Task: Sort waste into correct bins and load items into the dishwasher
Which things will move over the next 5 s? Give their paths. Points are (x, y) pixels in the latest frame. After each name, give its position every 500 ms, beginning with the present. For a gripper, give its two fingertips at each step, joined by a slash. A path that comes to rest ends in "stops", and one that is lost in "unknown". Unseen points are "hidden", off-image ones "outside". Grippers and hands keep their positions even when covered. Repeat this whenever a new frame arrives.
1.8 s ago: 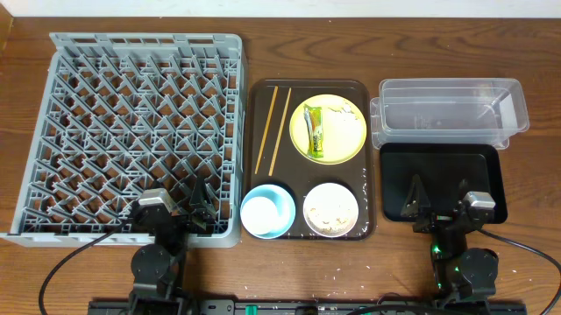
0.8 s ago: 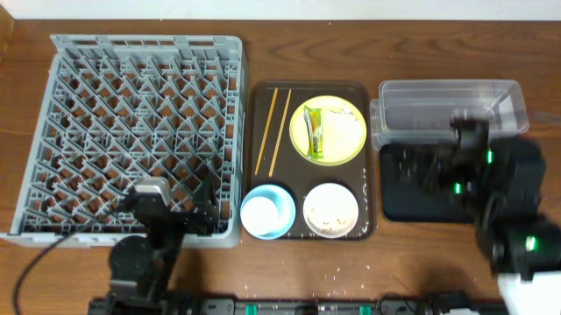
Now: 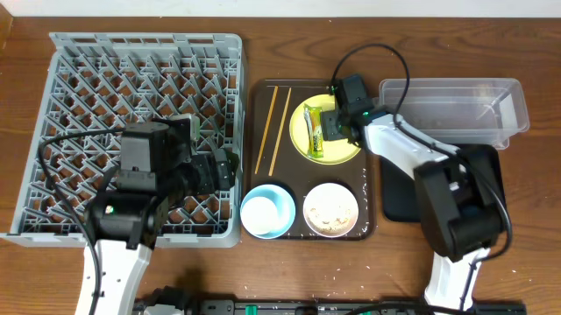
crumpled white napkin: hidden (370, 75) hidden (414, 122) (414, 122) hidden (414, 122) (414, 122) (414, 122) hidden hidden
green and yellow snack wrapper: (314, 131) (311, 130) (311, 130) (315, 131) (390, 127) hidden (434, 130) (434, 130) (434, 130) hidden (434, 130)
white cup: (260, 214) (260, 214) (260, 214) (260, 214) (260, 214) (260, 214) (260, 214) (273, 196) (290, 168) (291, 157) (282, 163)
robot's left gripper: (202, 148)/(243, 148) (211, 166)/(249, 162) (197, 165)/(239, 168) (193, 176)/(235, 180) (191, 175)/(233, 179) (192, 176)/(232, 181) (216, 175)/(248, 182) (202, 179)/(236, 181) (232, 147)/(267, 155) (286, 153)/(295, 174) (288, 160)/(293, 176)
robot's right gripper: (328, 123)/(350, 120) (378, 87)/(378, 87) (378, 87)/(401, 90) (312, 136)/(313, 136) (425, 98)/(427, 100) (363, 107)/(381, 109) (304, 172)/(321, 167) (277, 211)/(285, 206) (310, 142)/(310, 142) (291, 139)/(291, 139) (277, 149)/(277, 143)

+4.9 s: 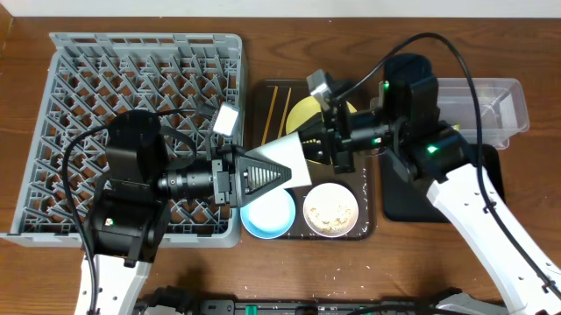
white cup: (281, 163) (257, 165) (141, 178) (128, 195) (174, 195) (199, 200) (182, 195) (137, 197) (111, 204) (106, 210) (111, 214)
robot's left gripper: (288, 160)/(294, 177) (275, 164)/(288, 170) (112, 190)/(139, 166) (109, 194)/(133, 170) (160, 183)/(189, 170) (187, 198)/(216, 190) (194, 168)/(222, 159) (134, 190)/(160, 171) (88, 204)/(106, 177) (95, 208)/(118, 173) (186, 169)/(221, 162)
robot's right gripper: (277, 147)/(277, 147) (308, 128)/(315, 114) (322, 143)/(341, 136) (322, 143)/(343, 136) (322, 143)/(344, 136) (322, 143)/(344, 136) (321, 143)/(344, 135) (321, 145)/(345, 136) (321, 145)/(345, 137) (322, 148)/(346, 140) (317, 157)/(345, 154)

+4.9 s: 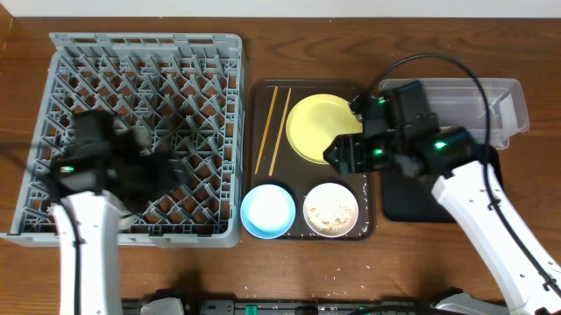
blue bowl: (267, 211) (267, 211) (267, 211) (267, 211) (271, 208) (289, 191) (293, 193) (282, 194) (272, 195) (274, 195) (277, 197)
pinkish white bowl: (330, 210) (330, 210) (330, 210) (330, 210) (330, 210) (339, 204) (352, 203) stops
rice food scraps: (330, 214) (330, 214) (330, 214) (330, 214) (330, 214) (339, 208) (352, 207) stops
robot's left gripper: (161, 173)/(193, 157) (261, 134)/(284, 142) (271, 117)/(288, 123) (271, 124)/(287, 129) (248, 118)/(276, 126) (236, 129)/(266, 138) (236, 131)/(266, 139) (235, 131)/(265, 140) (235, 132)/(265, 141) (227, 130)/(273, 143) (227, 131)/(273, 144)
robot's right gripper: (325, 155)/(350, 153) (331, 152)/(367, 154) (357, 156)/(395, 164) (352, 154)/(383, 159) (296, 196)/(322, 200) (315, 196)/(315, 196) (322, 202)/(335, 203) (300, 194)/(301, 194) (256, 204)/(256, 204) (311, 189)/(326, 190) (309, 196)/(321, 197)

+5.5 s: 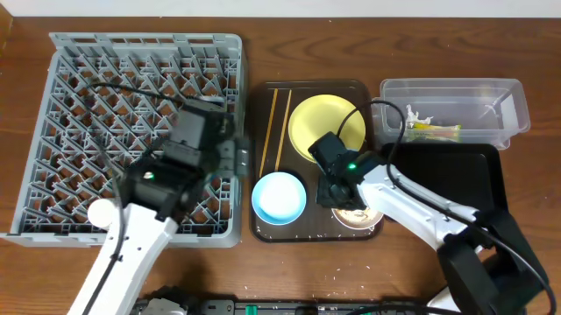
pinkish white bowl: (358, 203) (373, 179) (410, 166) (419, 165) (411, 172) (399, 182) (364, 195) (352, 201) (348, 203) stops
rice food scraps: (357, 207) (374, 183) hidden (426, 187) (426, 187) (426, 187) hidden hidden hidden hidden hidden
wooden chopstick: (268, 133) (268, 133) (268, 133) (268, 133) (268, 133) (268, 133) (268, 133) (268, 133) (268, 133) (259, 136) (244, 141)
robot's left gripper: (200, 129)/(249, 134) (174, 131)/(224, 128) (174, 131)/(224, 128) (174, 131)/(224, 128) (174, 131)/(224, 128) (174, 131)/(224, 128) (173, 131)/(224, 128) (211, 116)/(258, 117) (284, 105)/(307, 112) (275, 112)/(284, 114) (274, 109)/(276, 110)
robot's right gripper: (330, 197)/(338, 199) (349, 173)/(349, 173) (404, 163)/(404, 163) (420, 164)/(420, 164) (422, 160)/(422, 160) (416, 165)/(416, 165) (339, 200)/(339, 200) (319, 199)/(347, 194) (372, 176)/(401, 180) (369, 179)/(394, 184) (370, 180)/(392, 184)

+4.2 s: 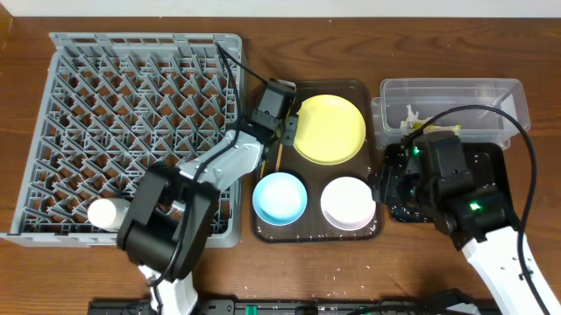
wooden chopstick: (268, 133) (253, 138) (238, 143) (225, 148) (223, 151) stops
wooden chopstick: (283, 133) (283, 133) (283, 133) (283, 133) (282, 133) (281, 133) (257, 125) (227, 116) (231, 145) stops
robot's left gripper: (280, 106)/(298, 111) (278, 114)/(280, 115) (258, 107)/(260, 107) (224, 117)/(237, 117) (275, 109)/(290, 114) (277, 136)/(290, 139) (282, 135)/(284, 135) (234, 121)/(236, 121) (220, 128)/(242, 130) (323, 156)/(343, 169) (342, 188)/(348, 192)
robot's right gripper: (370, 178)/(397, 182) (369, 180)/(393, 184) (370, 180)/(392, 184) (369, 181)/(389, 184) (368, 180)/(389, 184) (368, 179)/(389, 183) (368, 180)/(389, 183) (369, 181)/(389, 184) (366, 178)/(391, 183) (399, 167)/(436, 191) (423, 167)/(457, 196)

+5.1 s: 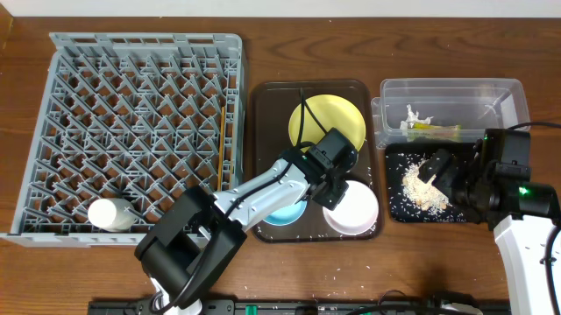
blue bowl: (280, 199) (280, 199) (280, 199) (280, 199) (280, 199) (280, 199) (280, 199) (280, 199) (307, 195) (281, 158) (144, 132)
pinkish white bowl: (351, 207) (243, 139) (173, 99) (160, 103) (166, 109) (185, 118) hidden (201, 125) stops
robot's left gripper: (345, 187)/(346, 189) (284, 120)/(285, 120) (141, 90)/(143, 90) (148, 92)/(149, 92) (166, 94)/(168, 95) (178, 124)/(187, 126) (190, 130)/(211, 128) (272, 166)/(293, 171) (297, 185)/(299, 186) (266, 149)/(268, 149) (76, 107)/(78, 106)

